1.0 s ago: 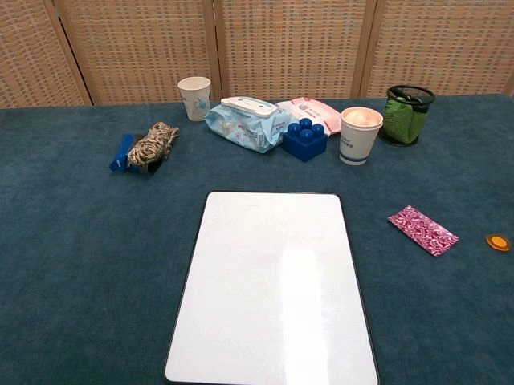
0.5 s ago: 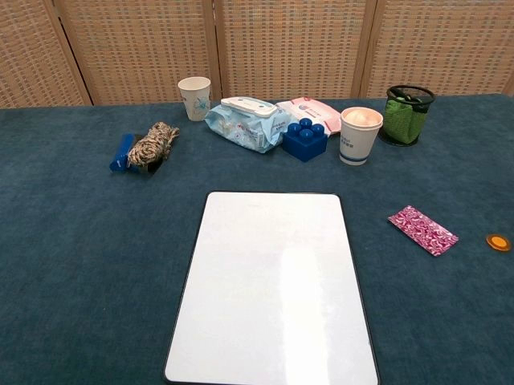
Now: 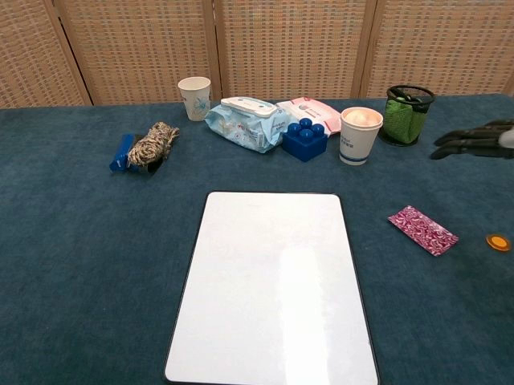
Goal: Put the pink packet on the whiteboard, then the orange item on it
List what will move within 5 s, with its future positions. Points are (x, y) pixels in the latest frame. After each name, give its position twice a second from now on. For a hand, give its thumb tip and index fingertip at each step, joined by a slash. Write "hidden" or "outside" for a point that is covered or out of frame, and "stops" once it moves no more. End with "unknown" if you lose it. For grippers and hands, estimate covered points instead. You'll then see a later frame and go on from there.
pink patterned packet: (423, 230) (423, 230) (423, 230) (423, 230) (423, 230) (423, 231) (386, 216) (319, 237) (255, 226) (243, 222) (243, 222)
right robot hand: (512, 215)/(430, 157) (450, 234)/(372, 176) (453, 244)/(380, 191) (455, 255)/(385, 205) (452, 257)/(387, 209) (445, 253)/(397, 213) (407, 239)/(358, 196) (340, 262)/(292, 216) (323, 257)/(266, 187) (411, 229)/(378, 187) (496, 237)/(474, 208)

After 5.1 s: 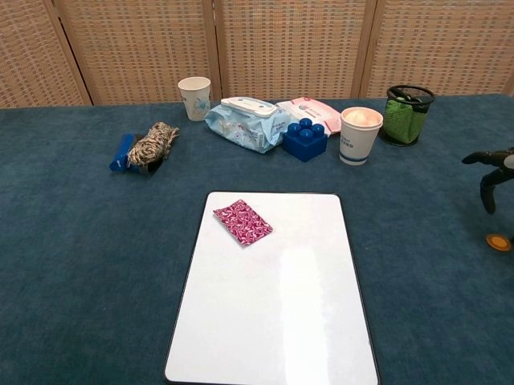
orange round magnet: (498, 242) (498, 242) (498, 242) (500, 241) (498, 243) (483, 239) (393, 201) (274, 209) (236, 218) (244, 218) (249, 218)
right robot hand: (512, 241)/(491, 213) (512, 253)/(494, 230) (505, 247)/(489, 226) (506, 253)/(492, 237) (502, 253)/(490, 236) (488, 249)/(476, 231) (399, 211)/(388, 194) (279, 219)/(269, 202) (242, 227)/(233, 211) (250, 228)/(241, 212) (259, 225)/(230, 192)

